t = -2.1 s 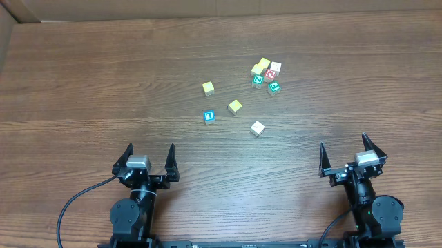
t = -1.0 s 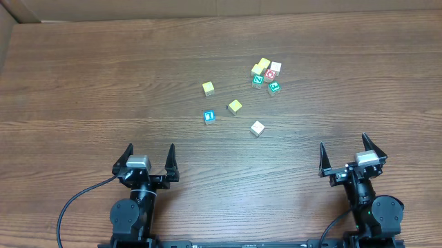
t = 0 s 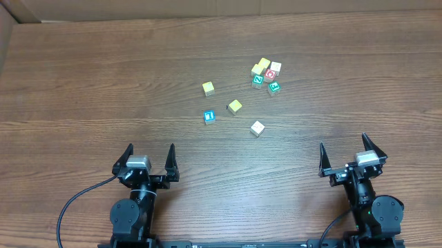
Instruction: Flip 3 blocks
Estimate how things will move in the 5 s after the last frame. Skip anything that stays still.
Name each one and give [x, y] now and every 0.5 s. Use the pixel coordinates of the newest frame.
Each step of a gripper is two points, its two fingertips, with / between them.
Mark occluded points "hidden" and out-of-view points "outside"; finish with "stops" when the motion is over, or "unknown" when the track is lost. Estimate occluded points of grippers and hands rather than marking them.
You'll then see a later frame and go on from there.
robot's left gripper: [134, 146]/[170, 146] [134, 146]/[170, 146] [134, 146]/[170, 146] [134, 146]/[170, 146] [134, 146]/[170, 146] [134, 146]/[170, 146] [134, 146]/[170, 146] [137, 145]/[173, 147] [145, 136]/[181, 147] [118, 105]/[165, 121] [145, 75]/[183, 69]

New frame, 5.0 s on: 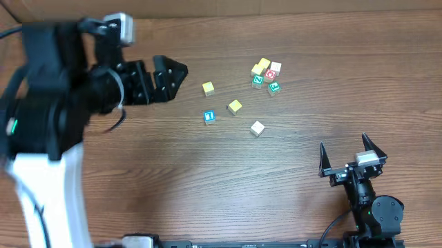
robot's left gripper: [145, 75]/[183, 69] [184, 101]/[188, 100] [205, 109]/[219, 108] [204, 118]/[221, 117] [200, 118]/[217, 116] [196, 103]/[216, 101] [197, 110]/[218, 109] [200, 119]/[218, 117] [203, 118]/[218, 116] [204, 118]/[216, 117] [202, 120]/[215, 119]

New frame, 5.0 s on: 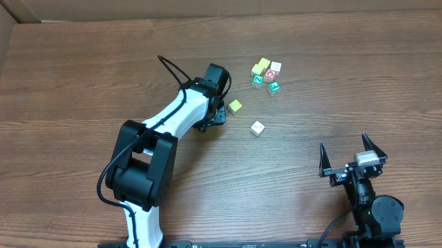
blue number block: hidden hidden hidden [203, 128] [204, 128] [205, 127] [209, 139] [214, 150] [216, 157] stops
robot's left gripper: [202, 120]/[215, 119] [203, 117]/[213, 115] [201, 123]/[211, 122] [191, 130]/[208, 129] [195, 129]/[212, 129] [201, 127]/[210, 127] [205, 140]/[210, 139] [211, 157]/[220, 157] [208, 159]/[219, 159] [211, 145]/[215, 145] [211, 149]/[211, 149]

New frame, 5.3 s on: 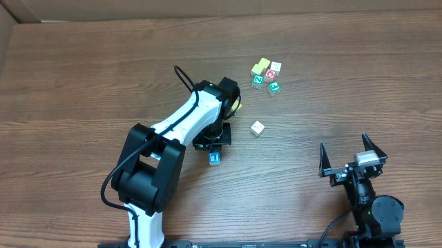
robot's left gripper: [211, 151]/[211, 151] [212, 154]/[212, 154] [200, 135]/[200, 135] [123, 128]/[154, 107] stops
robot's right gripper: [322, 143]/[361, 135] [322, 143]/[361, 135] [322, 143]/[361, 135] [322, 143]/[361, 135] [322, 143]/[361, 135] [322, 143]/[361, 135] [321, 142]/[361, 130] [321, 136]/[359, 123] [306, 94]/[338, 97] [276, 118]/[292, 120] [257, 130]/[277, 124]

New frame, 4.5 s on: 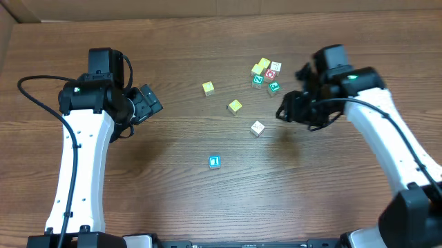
robot's right gripper: [276, 118]/[292, 120] [257, 130]/[277, 124] [254, 122]/[272, 113] [253, 130]/[271, 120] [250, 136]/[264, 126] [246, 135]/[260, 128] [242, 107]/[272, 96] [247, 112]/[260, 107] [250, 131]/[267, 125] [259, 139]/[268, 136] [249, 151]/[257, 150]

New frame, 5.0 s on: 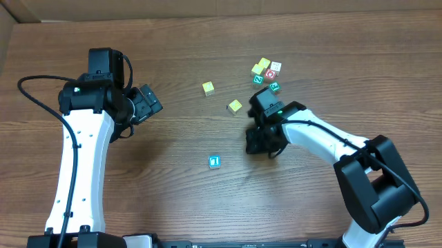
robot's right gripper: [249, 151]/[257, 150] [233, 168]/[244, 167] [230, 165]/[244, 164] [235, 153]/[248, 154] [250, 163]/[251, 163] [250, 168]/[250, 168] [246, 171]/[246, 171] [241, 167]/[241, 167] [238, 163]/[238, 163] [238, 163]/[238, 163] [236, 167]/[236, 167]

